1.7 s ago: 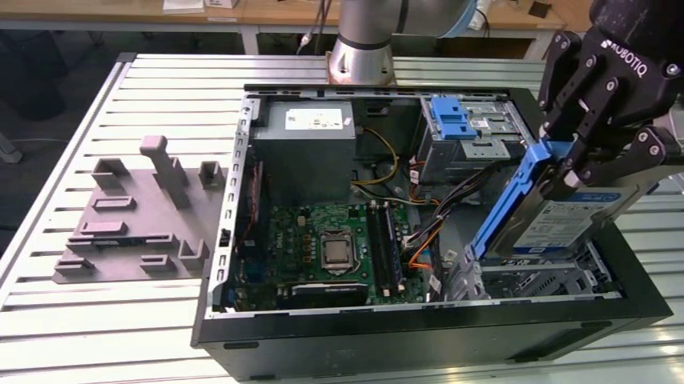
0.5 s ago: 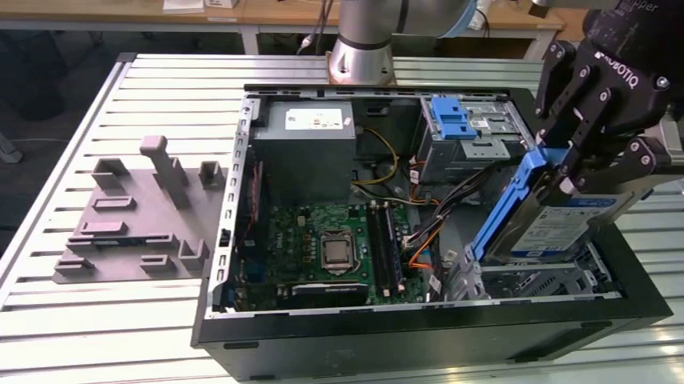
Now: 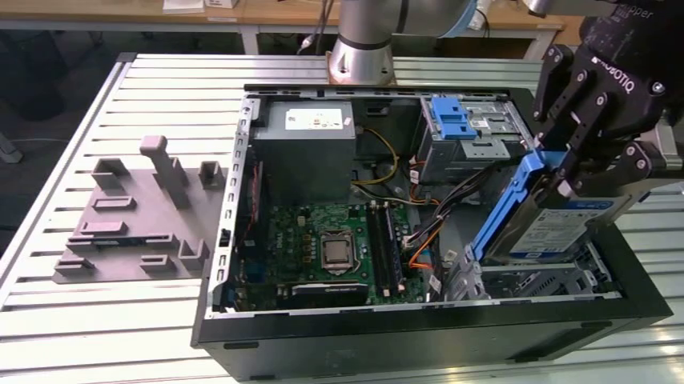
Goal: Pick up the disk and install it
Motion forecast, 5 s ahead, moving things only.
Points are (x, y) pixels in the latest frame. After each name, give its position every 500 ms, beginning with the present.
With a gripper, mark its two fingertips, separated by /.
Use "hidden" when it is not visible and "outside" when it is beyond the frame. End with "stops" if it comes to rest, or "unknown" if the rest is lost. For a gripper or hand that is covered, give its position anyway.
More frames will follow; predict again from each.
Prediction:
hard disk in blue caddy: (554, 213) (551, 216) (549, 219) (547, 221) (546, 223) (544, 225) (542, 227) (540, 230) (539, 231) stops
gripper: (536, 176)/(548, 200) (534, 178)/(547, 202) (533, 181)/(545, 205) (531, 184)/(543, 208) (530, 186)/(541, 210) (528, 189)/(540, 212) (527, 191)/(538, 215) (525, 193)/(537, 217) (524, 195)/(535, 219) stops

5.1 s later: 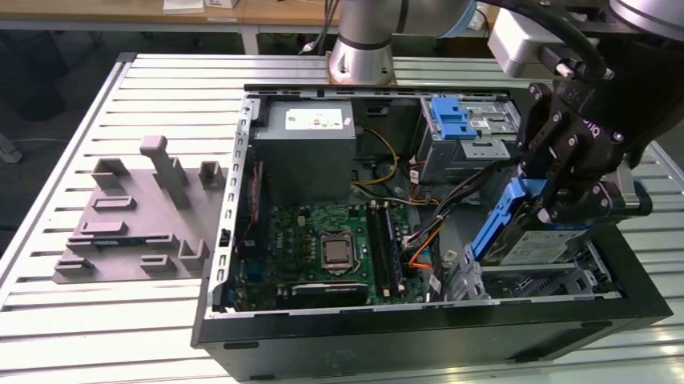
hard disk in blue caddy: (537, 235) (535, 237) (533, 239) (531, 242) (529, 244) (527, 246) (525, 248) (523, 251) (521, 254) (519, 256) (518, 258)
gripper: (521, 200)/(532, 224) (519, 203)/(530, 226) (518, 205)/(528, 228) (516, 208)/(526, 231) (515, 210)/(525, 233) (513, 212)/(523, 235) (512, 215)/(521, 238) (510, 217)/(520, 240) (508, 220)/(518, 243) (507, 223)/(516, 245) (505, 225)/(514, 248)

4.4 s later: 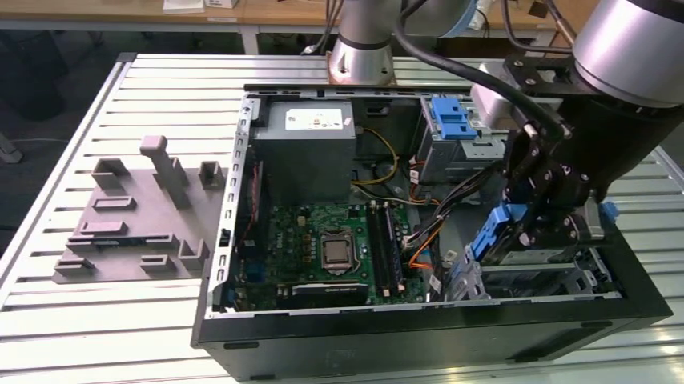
hard disk in blue caddy: (519, 256) (518, 258) (516, 260) (515, 262) (513, 263) (510, 268) (507, 272) (504, 277) stops
gripper: (507, 222)/(516, 245) (506, 224)/(515, 247) (504, 227)/(513, 249) (503, 229)/(511, 252) (502, 230)/(511, 252) (502, 230)/(511, 252) (501, 227)/(512, 255) (502, 229)/(511, 253) (504, 237)/(508, 246) stops

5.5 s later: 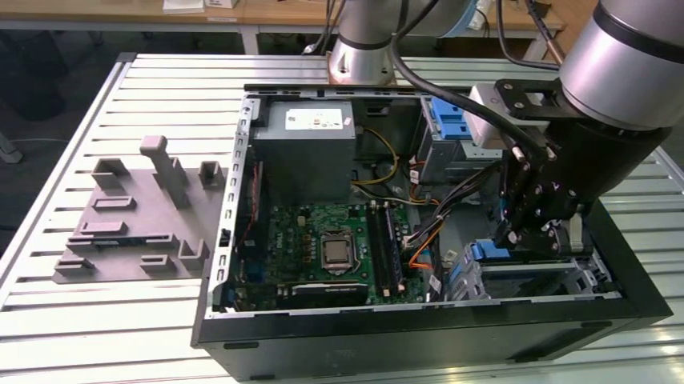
gripper: (505, 242)/(505, 242) (507, 242)/(507, 242) (516, 241)/(516, 242) (527, 241)/(527, 241) (531, 240)/(531, 241) (534, 237)/(534, 238) (541, 236)/(541, 236) (552, 233)/(553, 234) (554, 230)/(554, 230) (556, 223)/(556, 223) (554, 216)/(554, 216)

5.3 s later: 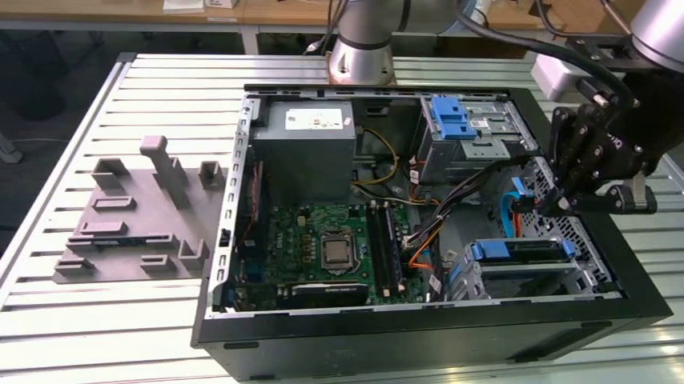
gripper: (551, 210)/(552, 210) (549, 203)/(549, 203) (547, 199)/(547, 200) (548, 200)/(548, 201) (547, 199)/(550, 204) (544, 195)/(549, 206) (541, 192)/(549, 208) (539, 193)/(547, 209) (538, 195)/(546, 210) (538, 196)/(545, 211) (540, 201)/(542, 206)

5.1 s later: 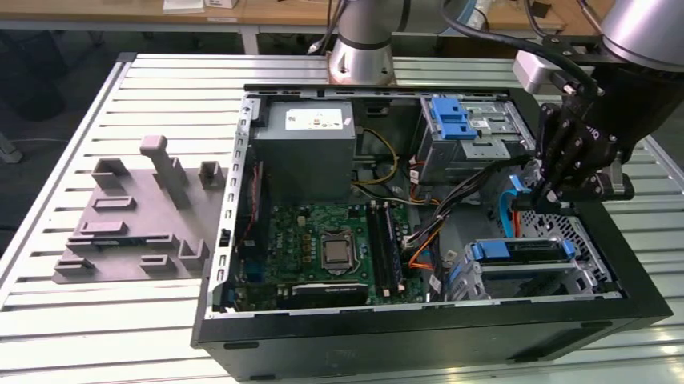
gripper: (540, 202)/(542, 206) (540, 202)/(542, 206) (540, 203)/(543, 207) (543, 208)/(545, 213) (543, 209)/(545, 213) (541, 209)/(544, 213) (543, 216)/(545, 221) (543, 219)/(545, 224) (538, 222)/(540, 226) (537, 229)/(539, 233) (537, 229)/(539, 234)

